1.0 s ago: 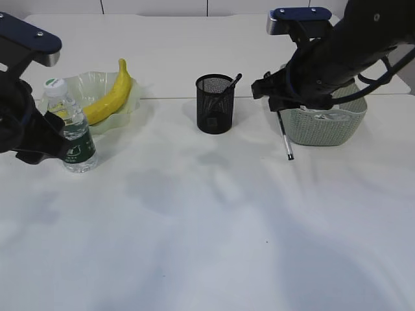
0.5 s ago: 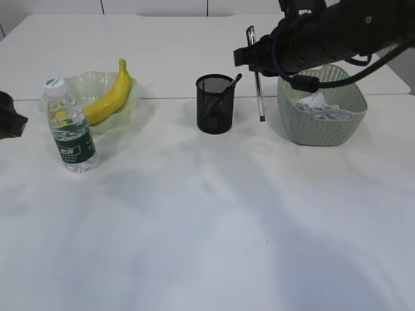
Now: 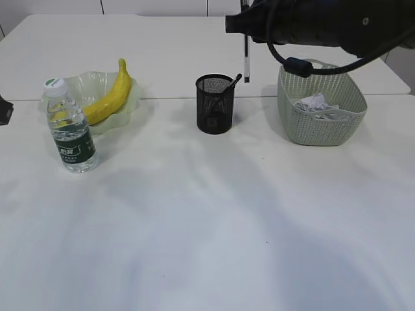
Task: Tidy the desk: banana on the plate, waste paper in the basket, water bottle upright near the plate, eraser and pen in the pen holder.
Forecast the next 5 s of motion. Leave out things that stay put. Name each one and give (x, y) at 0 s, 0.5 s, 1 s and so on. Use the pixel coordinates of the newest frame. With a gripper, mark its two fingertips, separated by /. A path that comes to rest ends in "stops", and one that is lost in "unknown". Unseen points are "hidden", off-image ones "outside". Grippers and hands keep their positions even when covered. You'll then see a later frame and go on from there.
clear pen with black cap: (246, 35) (234, 26) (224, 35) (214, 44) (210, 56) (212, 68) (216, 95) stops
robot's left gripper: outside/(1, 113) outside/(9, 124) outside/(16, 127) outside/(23, 133) outside/(24, 132) outside/(23, 132) outside/(23, 132) outside/(23, 132) outside/(22, 133) outside/(1, 134) outside
robot's right gripper: (247, 18)/(249, 18) (236, 13)/(238, 13) (225, 23)/(227, 23) (215, 32)/(217, 31) (210, 47)/(213, 47) (211, 49)/(215, 47) (206, 50)/(220, 45) (209, 41)/(224, 36) (228, 55)/(244, 49) (254, 66)/(272, 59) (259, 63)/(278, 57)

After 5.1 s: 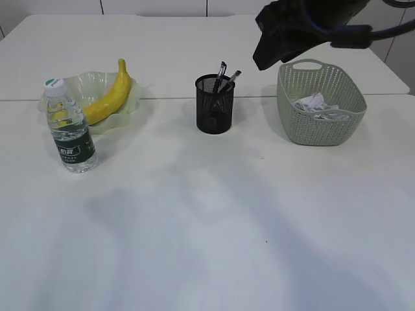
robot's right gripper: (263, 61)/(282, 55) (331, 113)/(351, 103) outside outside outside outside stops

